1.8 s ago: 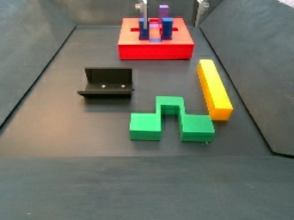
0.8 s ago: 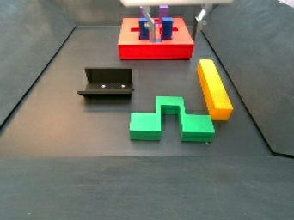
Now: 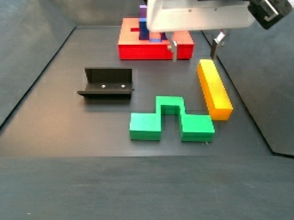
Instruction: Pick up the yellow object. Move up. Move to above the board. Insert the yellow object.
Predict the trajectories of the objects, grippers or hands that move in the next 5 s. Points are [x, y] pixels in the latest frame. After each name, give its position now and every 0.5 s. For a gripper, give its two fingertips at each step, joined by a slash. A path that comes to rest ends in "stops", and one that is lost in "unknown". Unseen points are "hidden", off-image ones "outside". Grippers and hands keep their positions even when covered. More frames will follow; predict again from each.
gripper: [174, 60]/[210, 58] [190, 69]/[225, 67] [198, 74]/[232, 73] [200, 79]/[234, 79] [199, 85]/[231, 86] [204, 87]/[224, 87] [207, 87]/[221, 87] [205, 85]/[220, 85] [206, 84]/[220, 84] [212, 68]/[227, 68] [229, 12]/[249, 12]

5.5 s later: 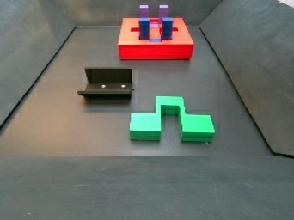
yellow rectangular bar: hidden hidden hidden hidden hidden hidden hidden [150, 0] [149, 1] [150, 4] [153, 6]
gripper: outside outside outside outside outside outside outside outside outside outside [146, 4]/[157, 3]

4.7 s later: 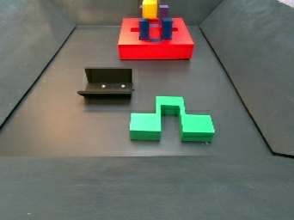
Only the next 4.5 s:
yellow rectangular bar: [150, 5] [154, 6] [156, 8] [157, 9] [156, 10] [155, 12] [156, 15] [155, 20] [154, 26] [154, 27]
gripper: [144, 1]/[156, 1] [147, 4]/[159, 3] [149, 6]/[161, 5] [150, 8]/[161, 7] [149, 8]/[160, 7] [148, 11]/[159, 10] [149, 16]/[160, 15] [149, 19]/[159, 18] [148, 26]/[158, 25] [148, 27]/[158, 26]

